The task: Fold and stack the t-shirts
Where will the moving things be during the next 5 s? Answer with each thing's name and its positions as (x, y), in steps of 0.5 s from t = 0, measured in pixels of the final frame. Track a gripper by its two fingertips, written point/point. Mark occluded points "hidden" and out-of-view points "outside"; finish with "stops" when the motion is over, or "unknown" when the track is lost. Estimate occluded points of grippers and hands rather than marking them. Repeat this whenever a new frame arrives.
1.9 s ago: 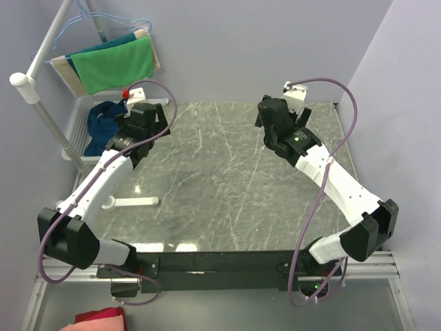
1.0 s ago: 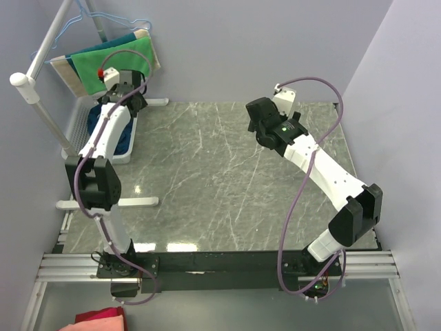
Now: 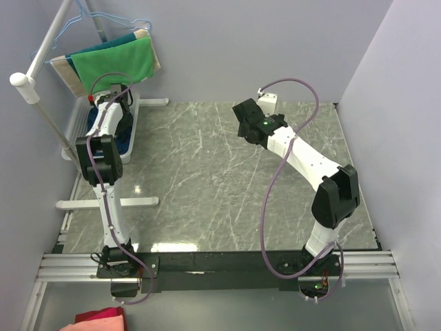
blue printed t-shirt: (110, 129) (111, 129) (117, 128) (148, 135) (163, 133) (175, 130) (186, 120) (212, 136) (232, 169) (229, 177) (227, 175)
white plastic laundry basket: (102, 128) (102, 128) (102, 128) (105, 128) (114, 131) (117, 132) stops
robot's left gripper: (117, 137)/(124, 128) (122, 132)/(122, 132) (141, 96)/(141, 96) (199, 92)/(199, 92) (198, 82)/(198, 82) (147, 55)/(147, 55) (171, 28)/(171, 28) (213, 44)/(213, 44) (236, 81)/(236, 81) (191, 130)/(210, 124) (164, 152)/(177, 144)
robot's right gripper: (249, 132)/(273, 136) (249, 130)/(272, 135) (248, 137)/(271, 142) (291, 114)/(309, 131) (303, 110)/(320, 129) (296, 116)/(313, 133) (292, 119)/(310, 136) (290, 121)/(308, 138) (294, 122)/(312, 138) (287, 132)/(305, 147) (255, 158)/(276, 165)

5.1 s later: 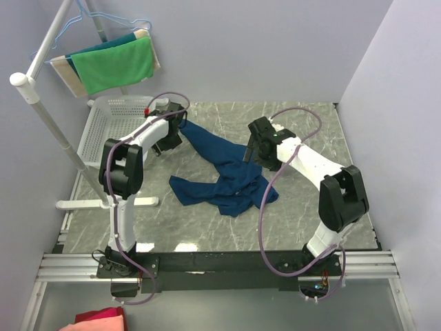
blue printed t-shirt: (226, 174) (226, 174) (226, 174) (226, 174) (226, 174) (226, 174) (226, 174) (230, 169) (239, 159) (241, 163) (242, 163)
white plastic laundry basket: (117, 132) (103, 128) stops
robot's left gripper: (159, 155)/(172, 147) (143, 153)/(154, 144) (143, 141)/(155, 131) (162, 143)/(179, 133) (174, 126)/(191, 117) (179, 134)/(196, 126) (176, 133)/(194, 126) (174, 133)/(192, 126) (182, 147)/(199, 143) (186, 156)/(202, 153) (182, 164)/(194, 160)
robot's right gripper: (249, 163)/(270, 169) (244, 171)/(265, 175) (242, 174)/(262, 177) (243, 171)/(263, 177) (252, 154)/(267, 160) (255, 147)/(267, 152) (257, 152)/(258, 152) (265, 132)/(265, 132) (292, 85)/(292, 85) (290, 92)/(290, 92) (288, 101)/(288, 101)

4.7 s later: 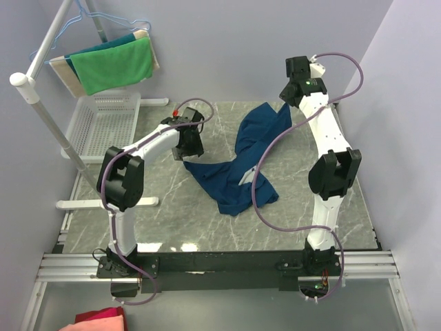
blue printed t-shirt: (242, 163) (242, 163) (242, 163) (232, 153) (230, 131) (225, 120) (218, 132) (211, 98) (200, 124) (215, 166) (220, 173)
robot's left gripper: (184, 159)/(199, 155) (183, 165)/(192, 161) (189, 164)/(189, 164) (172, 128)/(172, 128) (130, 74)/(130, 74) (72, 65)/(72, 65) (121, 44)/(121, 44) (109, 36)/(109, 36) (50, 58)/(50, 58) (112, 37)/(112, 37) (192, 111)/(192, 111)
robot's right gripper: (288, 100)/(288, 100) (288, 101)/(288, 101) (290, 101)/(290, 101) (298, 96)/(298, 96) (326, 63)/(326, 63) (347, 73)/(347, 73) (320, 66)/(320, 66) (324, 74)/(324, 74) (348, 104)/(348, 104) (337, 99)/(337, 99) (297, 123)/(297, 123)

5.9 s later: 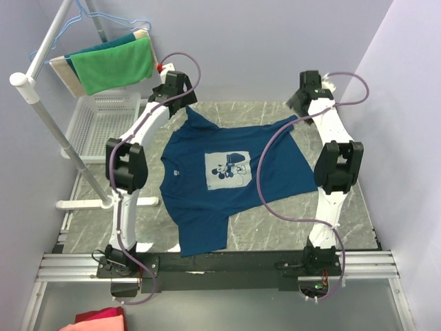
robot's left gripper: (172, 105)/(191, 98) (179, 148)/(198, 141) (179, 147)/(198, 140) (170, 142)/(189, 135) (173, 137)/(191, 129) (179, 118)/(197, 108) (188, 121)/(202, 113) (197, 124)/(208, 118) (192, 124)/(202, 119) (197, 122)/(197, 121) (208, 114)/(208, 114)
robot's right gripper: (291, 110)/(305, 121) (283, 166)/(295, 172) (284, 176)/(297, 182) (291, 188)/(304, 196) (297, 189)/(309, 197) (284, 110)/(297, 118) (265, 126)/(278, 131) stops

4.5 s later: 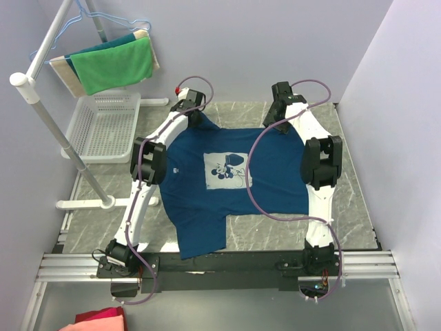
robot's left gripper: (197, 122)/(197, 121) (208, 114)/(208, 114) (208, 106)/(222, 100) (190, 111)/(204, 102) (186, 121)/(202, 113) (177, 121)/(193, 114) (169, 120)/(185, 113) (167, 120)/(184, 113) (176, 117)/(193, 109) (183, 126)/(200, 119) (182, 128)/(199, 120)
robot's right gripper: (268, 128)/(279, 133) (268, 128)/(279, 133) (268, 130)/(279, 135) (274, 128)/(286, 134) (275, 131)/(287, 139) (269, 134)/(280, 143) (271, 130)/(281, 139) (271, 129)/(281, 139) (271, 132)/(280, 141) (282, 133)/(293, 140) (281, 134)/(293, 141)

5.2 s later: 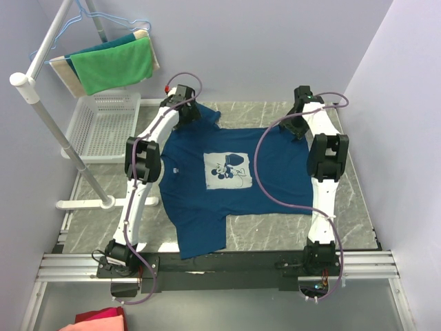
robot's left gripper: (181, 126)/(196, 117) (181, 119)/(196, 109) (176, 111)/(191, 101) (181, 136)/(200, 130) (175, 147)/(194, 143) (175, 145)/(194, 140) (171, 138)/(190, 132) (164, 137)/(183, 128) (169, 188)/(187, 179) (179, 236)/(197, 226) (180, 246)/(192, 237)
robot's right gripper: (281, 132)/(292, 141) (283, 126)/(293, 136) (290, 123)/(303, 132) (271, 136)/(289, 142) (266, 153)/(286, 158) (265, 152)/(282, 158) (267, 146)/(283, 153) (277, 131)/(294, 140) (275, 165)/(294, 172) (279, 180)/(298, 187) (278, 182)/(298, 190)

